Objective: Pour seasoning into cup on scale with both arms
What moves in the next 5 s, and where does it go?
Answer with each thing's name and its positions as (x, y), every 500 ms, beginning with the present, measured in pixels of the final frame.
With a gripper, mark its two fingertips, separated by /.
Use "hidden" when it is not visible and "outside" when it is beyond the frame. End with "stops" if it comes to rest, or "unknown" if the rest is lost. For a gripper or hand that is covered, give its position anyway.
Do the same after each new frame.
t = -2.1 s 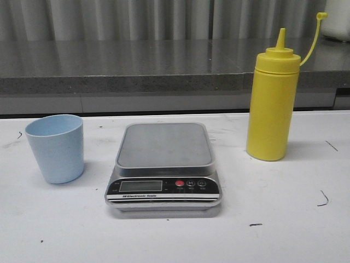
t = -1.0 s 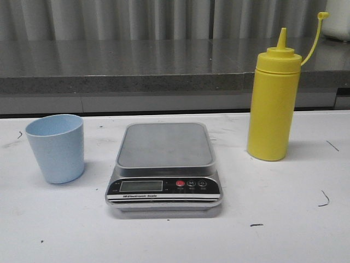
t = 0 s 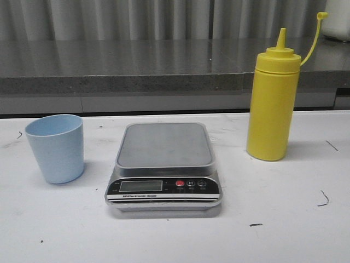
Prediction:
light blue cup: (56, 148) (56, 148) (56, 148) (56, 148) (56, 148) (56, 144) (54, 133) (129, 96) (152, 103) (154, 112) (154, 112)
robot's left gripper: outside outside outside outside (12, 133)/(46, 135) (28, 143)/(40, 144) (36, 130)/(37, 130) (117, 73)/(118, 73) (139, 103)/(140, 104) (133, 93)/(151, 95) outside

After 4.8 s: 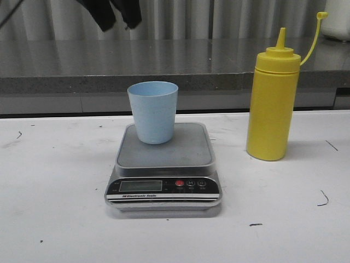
yellow squeeze bottle: (273, 101) (273, 101) (273, 101) (273, 101) (273, 101) (273, 101) (273, 101) (273, 101) (273, 101) (273, 101) (278, 91)
robot's left gripper: (112, 26)/(132, 26) outside outside stops
robot's right gripper: outside outside outside outside outside (346, 40)/outside (289, 95)/(333, 87) (257, 117)/(296, 112) (251, 115)/(288, 111) (238, 113)/(272, 109) (241, 115)/(268, 113)

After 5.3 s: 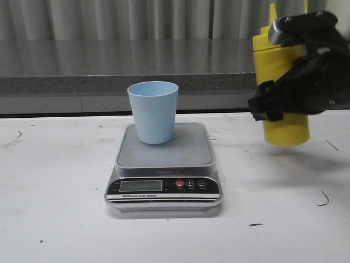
yellow squeeze bottle: (281, 82) (268, 74) (255, 67) (245, 49) (238, 24) (240, 31) (242, 38) (263, 40) (311, 46) (330, 66) (317, 75)
robot's right gripper: (250, 104)/(277, 96) (256, 51)/(277, 33) (246, 83)/(253, 56) (246, 66)/(238, 36) (247, 28)/outside (247, 17)/outside (239, 52)/(240, 19) (248, 57)/(270, 31) (281, 77)/(309, 64) (299, 85)/(325, 78) (275, 101)/(297, 95)

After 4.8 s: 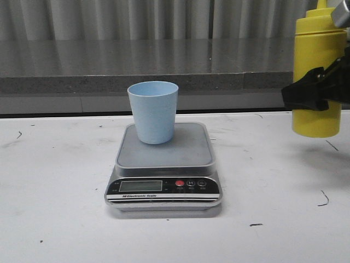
yellow squeeze bottle: (318, 71) (315, 81) (312, 91) (310, 101) stops
robot's right gripper: (282, 94)/(305, 88) (275, 102)/(298, 97) (273, 116)/(297, 110) (283, 110)/(314, 105) (316, 136)/outside outside outside outside stops

